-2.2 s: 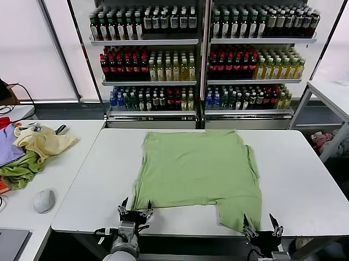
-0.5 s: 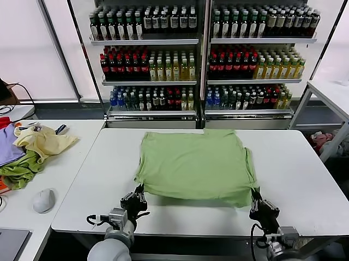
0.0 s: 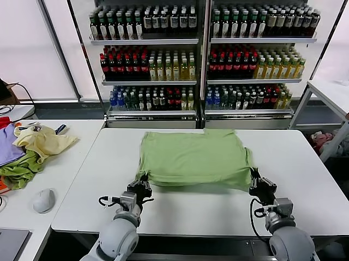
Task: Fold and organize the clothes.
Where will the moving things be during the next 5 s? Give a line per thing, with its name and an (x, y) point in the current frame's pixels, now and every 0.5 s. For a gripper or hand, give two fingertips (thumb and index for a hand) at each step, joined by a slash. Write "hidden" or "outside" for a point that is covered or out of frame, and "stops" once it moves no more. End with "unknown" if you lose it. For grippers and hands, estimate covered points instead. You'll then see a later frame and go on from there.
light green shirt: (197, 160) (197, 158) (197, 158) (197, 158) (197, 158) (196, 158) (195, 162) (196, 174) (196, 182) stops
gray handheld controller: hidden (348, 105) (348, 104) (346, 108) (344, 112) (345, 113) (347, 113) hidden hidden (346, 90) (339, 92)
human hand: outside (342, 116)/(348, 111) (343, 114)/(348, 110) (341, 118)/(348, 109) (334, 123)/(347, 106) (338, 125)/(347, 114) (342, 125)/(348, 122) outside outside (338, 101)/(348, 98) (329, 101)/(347, 91)
robot's left gripper: (145, 175)/(147, 175) (147, 169)/(149, 169) (144, 165)/(150, 167) (131, 168)/(149, 171) (130, 171)/(147, 174) (138, 175)/(143, 175) (139, 178)/(140, 179) (139, 191)/(140, 191) (130, 203)/(135, 204) (117, 189)/(135, 192) (127, 164)/(147, 167)
robot's right gripper: (254, 166)/(252, 167) (249, 163)/(248, 163) (245, 163)/(242, 164) (261, 167)/(245, 169) (261, 177)/(244, 178) (250, 180)/(245, 181) (252, 181)/(250, 182) (255, 194)/(253, 194) (264, 198)/(256, 200) (273, 174)/(252, 177) (256, 148)/(236, 151)

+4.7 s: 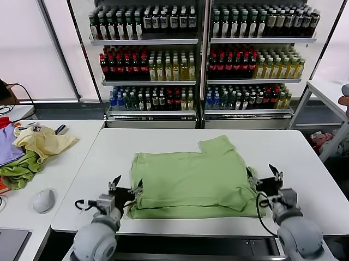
light green shirt: (196, 183) (196, 183) (196, 183) (196, 183) (195, 182) (194, 181) (195, 179) (195, 184) (195, 189) (195, 193) (195, 193)
gray handheld controller: (346, 90) (334, 93) (332, 99) (329, 104) (334, 102) (344, 88) (348, 95) (347, 103) (346, 111) (346, 120) hidden
human hand: (338, 101)/(348, 98) (322, 101)/(346, 87) (321, 108)/(342, 92) (320, 114)/(339, 97) (324, 113)/(342, 96) (335, 102)/(347, 83) (346, 111)/(348, 108) (344, 117)/(348, 113) (343, 122)/(348, 119) (344, 130)/(348, 126) outside
robot's left gripper: (119, 179)/(141, 182) (130, 156)/(149, 158) (130, 153)/(148, 154) (131, 156)/(147, 157) (138, 160)/(144, 160) (139, 156)/(140, 156) (138, 154)/(139, 154) (140, 172)/(141, 172) (138, 179)/(145, 180) (125, 182)/(145, 182) (129, 191)/(143, 191)
robot's right gripper: (268, 162)/(246, 165) (249, 141)/(230, 144) (243, 136)/(225, 138) (233, 143)/(218, 145) (227, 147)/(222, 148) (228, 141)/(226, 141) (237, 142)/(236, 143) (247, 161)/(246, 161) (250, 172)/(244, 174) (257, 177)/(238, 180) (260, 178)/(238, 181)

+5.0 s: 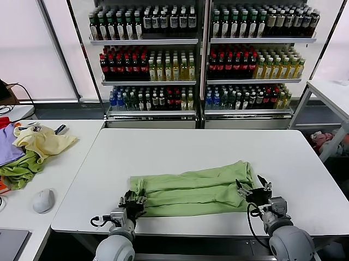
light green shirt: (195, 193) (191, 192) (155, 185) (148, 182) (161, 182) (165, 184) stops
gray handheld controller: hidden (342, 119) (345, 91) hidden hidden hidden hidden hidden (340, 119) (342, 117) (336, 118)
human hand: outside (332, 130)/(347, 112) (337, 107)/(348, 96) outside outside outside outside outside (331, 127)/(341, 110) (329, 120)/(344, 117) (315, 120)/(337, 123)
robot's left gripper: (129, 191)/(143, 191) (133, 192)/(135, 192) (100, 174)/(102, 174) (96, 155)/(98, 155) (144, 156)/(146, 156) (171, 165)/(173, 164) (181, 171)/(193, 169) (138, 171)/(156, 168) (128, 178)/(147, 177) (134, 181)/(143, 180) (144, 181)/(145, 181)
robot's right gripper: (260, 178)/(238, 181) (262, 175)/(240, 179) (263, 171)/(240, 174) (262, 170)/(240, 174) (262, 170)/(240, 174) (262, 169)/(240, 172) (261, 169)/(239, 173) (260, 170)/(237, 174) (261, 170)/(238, 174) (262, 171)/(240, 175) (263, 172)/(241, 175)

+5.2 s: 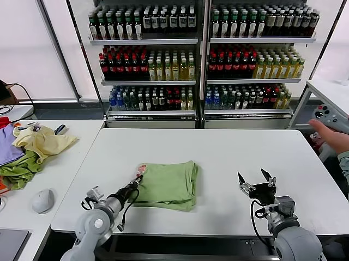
light green shirt: (166, 185) (123, 176) (138, 171) (157, 167) (172, 165) (179, 167) (180, 167) (181, 167) (195, 164) (204, 163) (206, 164)
gray handheld controller: (333, 119) (325, 82) hidden hidden hidden hidden hidden hidden hidden hidden hidden
human hand: (309, 122)/(333, 125) (307, 82)/(328, 84) outside outside outside outside outside outside outside outside outside
robot's left gripper: (143, 179)/(144, 178) (111, 167)/(112, 166) (84, 146)/(86, 145) (154, 154)/(155, 153) (197, 154)/(202, 155) (189, 146)/(206, 148) (144, 152)/(165, 153) (130, 159)/(152, 159) (129, 161)/(151, 162) (134, 164)/(156, 166) (138, 168)/(161, 170)
robot's right gripper: (263, 172)/(241, 175) (262, 170)/(240, 173) (260, 168)/(238, 171) (265, 167)/(242, 170) (267, 164)/(244, 167) (258, 162)/(236, 165) (227, 165)/(208, 166) (211, 166)/(200, 167) (219, 157)/(217, 158) (239, 150)/(232, 152) (262, 160)/(240, 164)

